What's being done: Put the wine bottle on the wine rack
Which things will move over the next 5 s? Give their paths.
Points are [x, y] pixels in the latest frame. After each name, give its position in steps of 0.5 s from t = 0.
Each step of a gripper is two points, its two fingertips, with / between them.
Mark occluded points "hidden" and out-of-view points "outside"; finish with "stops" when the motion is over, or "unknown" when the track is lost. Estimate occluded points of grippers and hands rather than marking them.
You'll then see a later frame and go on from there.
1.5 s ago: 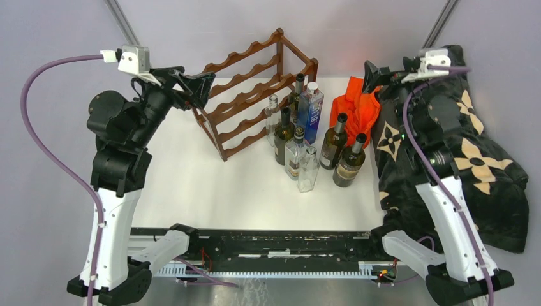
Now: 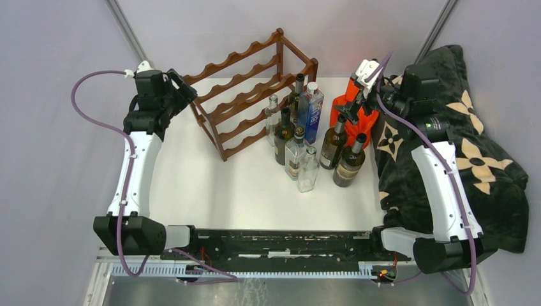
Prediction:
blue square glass bottle: [309, 114] [309, 114] [309, 114] [309, 114] [312, 114] [321, 114] [335, 91] [337, 80] [341, 78] stops
robot's left gripper: [178, 105]/[194, 91] [191, 110]/[205, 95] [178, 103]/[194, 88] [181, 103]/[199, 92] [191, 96]/[208, 88] [194, 95]/[210, 87] [198, 92]/[214, 86] [203, 93]/[219, 87] [214, 95]/[230, 89] [221, 94]/[237, 90] [220, 93]/[236, 89]
robot's right gripper: [335, 105]/[351, 78] [328, 108]/[341, 81] [308, 100]/[323, 78] [304, 100]/[321, 81] [303, 105]/[315, 92] [314, 100]/[326, 89] [331, 76]/[345, 66] [332, 60]/[346, 53] [339, 59]/[354, 54] [339, 56]/[359, 47] [352, 58]/[373, 44]

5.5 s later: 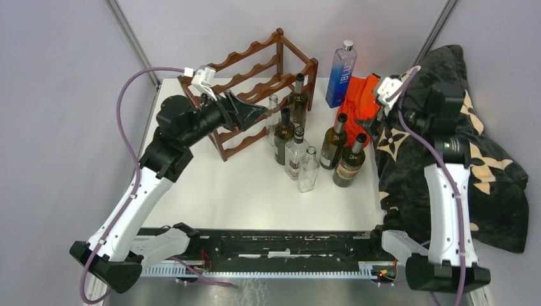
dark wine bottle with tan label: [350, 163] [350, 163] [354, 158] [362, 152] [378, 146] stops
olive wine bottle with white-edged label: [334, 145] [334, 145] [334, 145] [334, 145] [334, 145] [334, 145] [334, 145] [334, 143] [331, 129] [329, 101] [331, 95]
robot's left gripper: [250, 104]/[265, 107] [258, 120]/[274, 125] [252, 129]/[267, 135] [250, 134]/[264, 141] stops
robot's right gripper: [355, 118]/[372, 91] [351, 149]/[366, 129] [353, 147]/[358, 142] [365, 136]/[371, 132] [380, 131]/[390, 126] [383, 120]/[407, 106] [344, 133]/[356, 108] [330, 126]/[338, 115] [329, 105]/[334, 99] [327, 77]/[333, 72] [327, 73]/[341, 64]

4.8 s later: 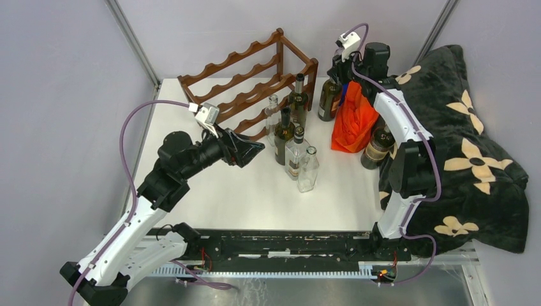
dark green wine bottle: [284, 139] [284, 139] [284, 139] [284, 139] [284, 139] [284, 139] [284, 139] [284, 139] [284, 139] [269, 150] [250, 162]
robot's left gripper: [250, 137]/[264, 145] [249, 135]/[263, 142] [257, 128]/[276, 138] [269, 114]/[289, 129] [270, 106]/[288, 122] [276, 105]/[291, 120] [280, 110]/[294, 124] [281, 111]/[294, 124] [287, 117]/[290, 121] [273, 126]/[277, 131] [253, 144]/[257, 150]
robot's right gripper: [330, 72]/[336, 68] [331, 65]/[350, 52] [333, 120]/[347, 92] [330, 170]/[338, 144] [329, 175]/[337, 150] [329, 178]/[335, 154] [329, 178]/[335, 153] [328, 178]/[335, 153] [328, 178]/[335, 153] [329, 180]/[335, 155] [332, 175]/[336, 148]

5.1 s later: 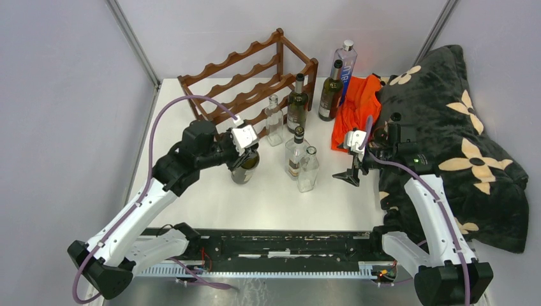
dark green wine bottle: [246, 164] [245, 165] [247, 163] [249, 158] [251, 154] [252, 153] [252, 153] [252, 154] [249, 152] [242, 145] [241, 144]
robot's left gripper: [253, 147]/[256, 154] [261, 159]/[263, 166] [263, 161]/[264, 168] [267, 155]/[268, 162] [269, 155]/[270, 162] [270, 158]/[270, 164] [270, 162]/[270, 169] [268, 161]/[268, 167] [266, 162]/[266, 168] [259, 155]/[260, 160] [249, 145]/[252, 163]

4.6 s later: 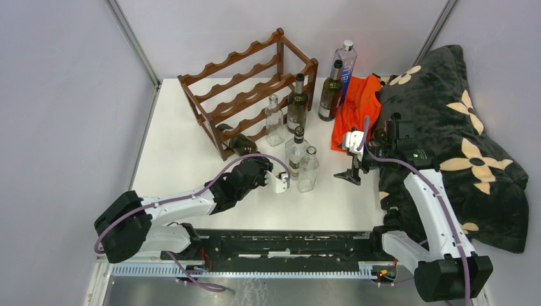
robot's left gripper: [259, 153]/[259, 160] [249, 144]/[252, 164] [245, 144]/[254, 167] [241, 149]/[262, 165] [233, 165]/[254, 160] [234, 173]/[255, 163] [241, 166]/[259, 154] [244, 161]/[262, 151] stops

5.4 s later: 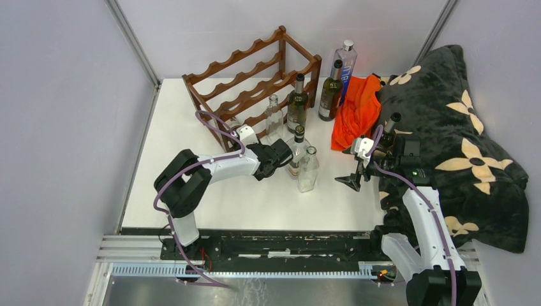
dark green wine bottle: [241, 135] [240, 135] [239, 134] [237, 131] [235, 128] [234, 125] [232, 124] stops

